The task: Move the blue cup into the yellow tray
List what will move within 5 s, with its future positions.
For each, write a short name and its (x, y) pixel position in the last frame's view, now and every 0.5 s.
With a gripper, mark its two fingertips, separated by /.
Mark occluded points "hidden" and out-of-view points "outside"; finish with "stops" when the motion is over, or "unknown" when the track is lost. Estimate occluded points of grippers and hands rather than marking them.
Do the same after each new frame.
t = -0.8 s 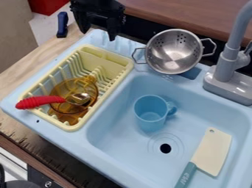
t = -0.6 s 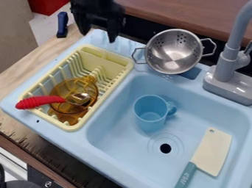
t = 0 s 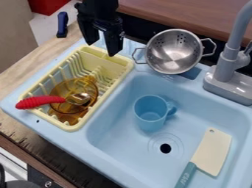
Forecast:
blue cup: (153, 113) (153, 113) (153, 113) (153, 113) (150, 112) (147, 111) (142, 104) (130, 90) (102, 81) (82, 73) (74, 77)
black robot gripper: (92, 44)/(114, 55) (121, 65)/(138, 85) (137, 86)/(151, 110) (141, 103)/(152, 129) (141, 111)/(150, 131) (142, 117)/(147, 129) (140, 116)/(143, 123) (128, 103)/(131, 110) (100, 93)/(102, 101) (80, 84)/(84, 91) (74, 87)/(78, 94)

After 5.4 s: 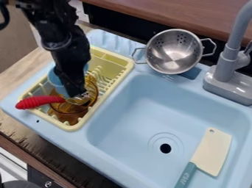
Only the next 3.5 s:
blue cup: (68, 80) (69, 88) (70, 91) (71, 94) (71, 92) (72, 89) (76, 90) (80, 91)
black robot gripper: (69, 90)/(73, 97) (71, 94)/(78, 102) (71, 94)/(83, 103) (66, 94)/(84, 105) (60, 92)/(85, 99) (59, 88)/(85, 93) (64, 84)/(90, 91) (69, 80)/(95, 90)

